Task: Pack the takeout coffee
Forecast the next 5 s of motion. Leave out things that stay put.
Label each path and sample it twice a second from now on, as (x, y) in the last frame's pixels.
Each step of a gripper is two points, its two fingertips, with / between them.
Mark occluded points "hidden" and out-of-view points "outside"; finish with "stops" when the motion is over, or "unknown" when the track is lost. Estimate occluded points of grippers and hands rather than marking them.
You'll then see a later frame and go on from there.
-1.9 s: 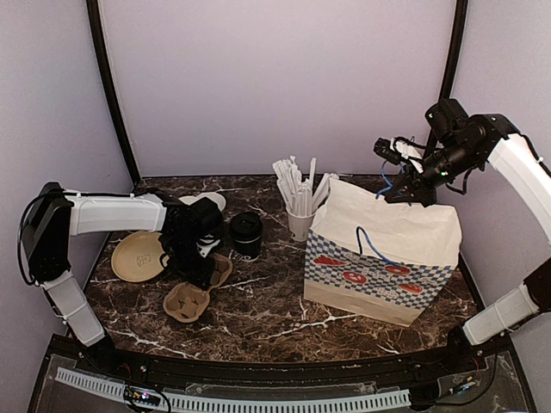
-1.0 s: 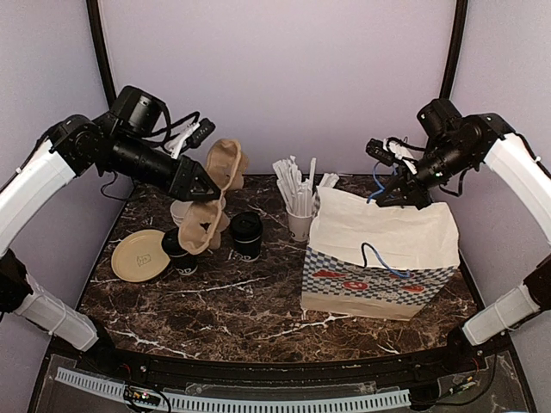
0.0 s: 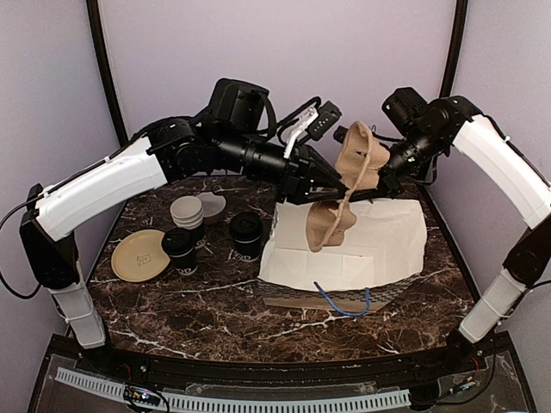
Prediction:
checkered paper bag with blue handles: (343, 253) (336, 267) (326, 265) (322, 267) (321, 266) (320, 265) (319, 264) (319, 263) (326, 268) (335, 286) (337, 308)
brown pulp cup carrier: (346, 186) (345, 222) (322, 237) (317, 248) hidden hidden hidden hidden hidden (334, 293) (336, 299)
robot's left gripper: (342, 183)/(346, 193) (337, 216)/(340, 230) (314, 237)/(318, 249) (311, 256)/(314, 265) (311, 259)/(315, 266) (313, 247)/(324, 271) (307, 153)/(317, 189) (248, 155)/(272, 182) (221, 138)/(249, 161) (219, 135)/(249, 156) (226, 136)/(255, 156)
robot's right gripper: (345, 199)/(345, 199) (325, 211)/(324, 211) (311, 202)/(312, 198) (321, 193)/(323, 185) (353, 165)/(358, 154) (356, 181)/(361, 171) (356, 190)/(359, 174) (324, 205)/(323, 185) (330, 214)/(330, 214) (344, 270)/(337, 260) (349, 303)/(336, 282)

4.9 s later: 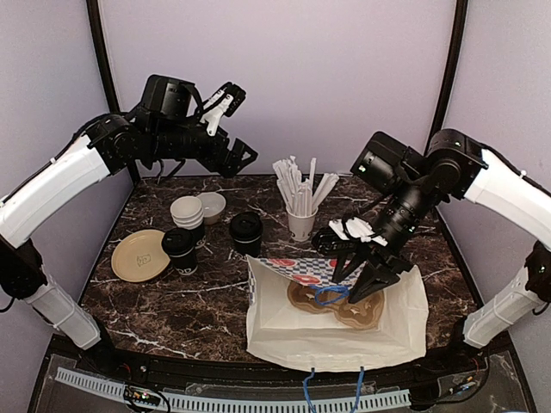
checkered paper bag with blue handles: (337, 312) (337, 294) (333, 266) (327, 278) (326, 292) (323, 315) (325, 303) (335, 268) (339, 258) stops
brown pulp cup carrier: (336, 301) (335, 293) hidden (320, 292) (320, 291) (312, 300) (314, 310) hidden hidden hidden hidden
robot's left gripper: (225, 136)/(255, 156) (228, 140)/(257, 161) (227, 160)/(254, 182) (219, 159)/(247, 181) (220, 157)/(248, 179) (220, 153)/(248, 175) (225, 153)/(253, 175) (202, 173)/(231, 191) (171, 218)/(198, 230) (168, 228)/(195, 241) (163, 230)/(188, 240)
robot's right gripper: (350, 302)/(336, 282) (346, 283)/(337, 261) (334, 235)/(334, 228) (322, 266)/(322, 266) (322, 230)/(322, 229) (327, 280)/(327, 279) (323, 245)/(323, 244) (332, 205)/(333, 205) (335, 206)/(336, 196) (341, 199)/(345, 180) (342, 200)/(346, 182)

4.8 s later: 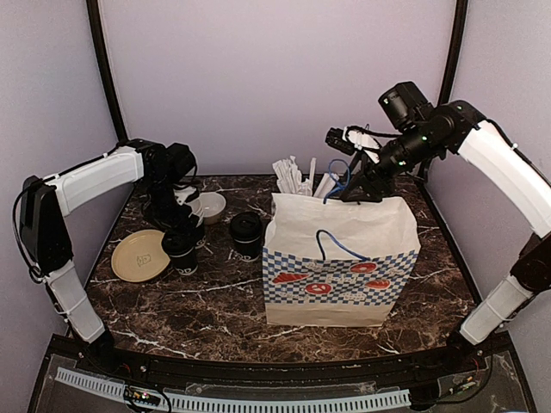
checkered paper bag with blue handles: (338, 258) (338, 258) (338, 258) (338, 258) (339, 257) (339, 256) (340, 266) (342, 280) (346, 301) (343, 300) (332, 306)
brown pulp cup carrier: hidden hidden hidden hidden hidden (331, 282) (329, 290) (330, 296) (331, 300) (328, 297) (324, 304)
black lidded coffee cup: (181, 251) (181, 251) (181, 251) (195, 232) (225, 191) (258, 165) (316, 224) (326, 265) (355, 297) hidden hidden
robot's left gripper: (164, 230)/(190, 241) (166, 233)/(190, 242) (168, 235)/(189, 243) (179, 221)/(200, 227) (191, 171)/(209, 174) (234, 135)/(245, 152) (287, 192)/(296, 231) (305, 244)/(310, 288) (324, 274)/(321, 314) (332, 283)/(332, 323) (307, 295)/(310, 333)
robot's right gripper: (342, 198)/(346, 180) (342, 201)/(345, 183) (342, 202)/(345, 183) (340, 199)/(344, 180) (346, 194)/(346, 194) (349, 205)/(349, 205) (339, 229)/(339, 226) (343, 234)/(343, 233) (346, 253)/(346, 252) (336, 241)/(336, 241) (349, 258)/(335, 237)

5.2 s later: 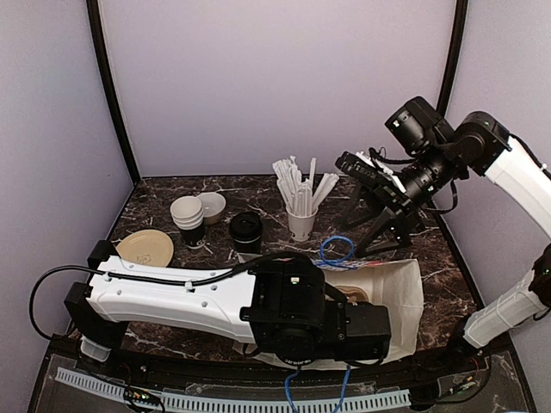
checkered paper bag with blue handles: (330, 311) (327, 326) (327, 318) (327, 314) (326, 317) (325, 318) (324, 312) (327, 296) (330, 279) (331, 272) (332, 273)
black lidded coffee cup: hidden (338, 320) (333, 313) (331, 309) (329, 312) (326, 313) (324, 311) hidden hidden hidden (310, 279)
robot's left gripper: (304, 298)/(308, 336) (287, 297)/(294, 332) (284, 292)/(293, 326) (287, 288)/(296, 323) (289, 290)/(295, 325) (289, 289)/(293, 323) (289, 284)/(294, 318) (290, 285)/(295, 318) (299, 275)/(306, 305) (308, 270)/(315, 298) (311, 266)/(321, 304)
robot's right gripper: (356, 255)/(340, 229) (359, 228)/(349, 200) (354, 237)/(345, 211) (350, 264)/(338, 238) (350, 275)/(336, 249) (350, 280)/(336, 254) (350, 280)/(336, 253) (348, 279)/(335, 252) (371, 228)/(365, 205) (383, 215)/(379, 199) (376, 217)/(371, 200)

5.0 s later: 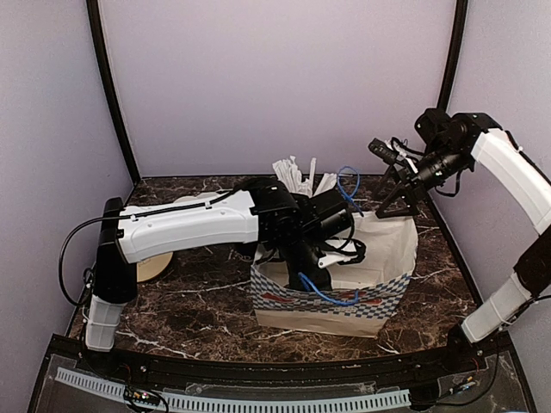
checkered paper bag with blue handles: (332, 273) (328, 276) (328, 273) (325, 257) (325, 256) (325, 278) (327, 299) (328, 304) (327, 305) (327, 298) (327, 285)
brown pulp cup carrier: hidden hidden hidden (312, 274) (311, 276) (312, 286) (313, 286) (313, 285) (313, 286) (313, 287) (312, 294)
black lidded coffee cup: (310, 280) (310, 269) (309, 232) (304, 259) (304, 272) (302, 293) hidden hidden (300, 311) (301, 312) (308, 308)
robot's left gripper: (311, 266)/(321, 304) (312, 255)/(322, 296) (307, 205)/(324, 251) (255, 150)/(284, 192) (275, 178)/(294, 220) (309, 254)/(314, 302) (306, 284)/(302, 331) (306, 284)/(299, 335) (305, 280)/(300, 325) (297, 283)/(295, 324) (300, 292)/(298, 325)
robot's right gripper: (378, 215)/(373, 199) (364, 226)/(362, 209) (352, 219)/(351, 212) (358, 209)/(358, 208) (359, 208)/(359, 207) (356, 252)/(350, 236) (362, 254)/(350, 233) (369, 227)/(358, 204) (367, 234)/(356, 212) stops

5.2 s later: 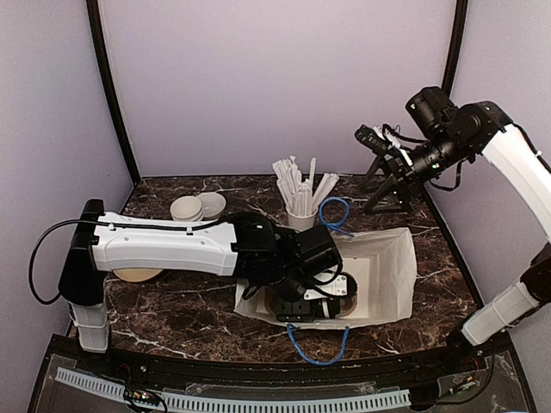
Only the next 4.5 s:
checkered paper bag with blue handles: (326, 279) (323, 256) (322, 256) (321, 257) (321, 257) (321, 257) (325, 265) (331, 280) (332, 294) (331, 286)
black lidded coffee cup: (311, 305) (328, 251) (330, 237) (332, 223) (332, 218) (336, 227) (340, 257) (341, 295) (342, 303) (340, 295)
robot's left gripper: (306, 283)/(305, 315) (313, 230)/(319, 266) (317, 199)/(327, 235) (320, 199)/(330, 235) (319, 197)/(331, 239) (271, 133)/(295, 183) (235, 128)/(269, 155) (217, 136)/(251, 157) (211, 151)/(242, 174) (214, 155)/(243, 178)
robot's right gripper: (365, 211)/(359, 192) (367, 177)/(364, 162) (367, 201)/(361, 180) (355, 217)/(349, 190) (351, 216)/(347, 191) (351, 227)/(350, 199) (364, 268)/(352, 231) (362, 307)/(341, 270) (372, 327)/(348, 295) (359, 307)/(340, 270)

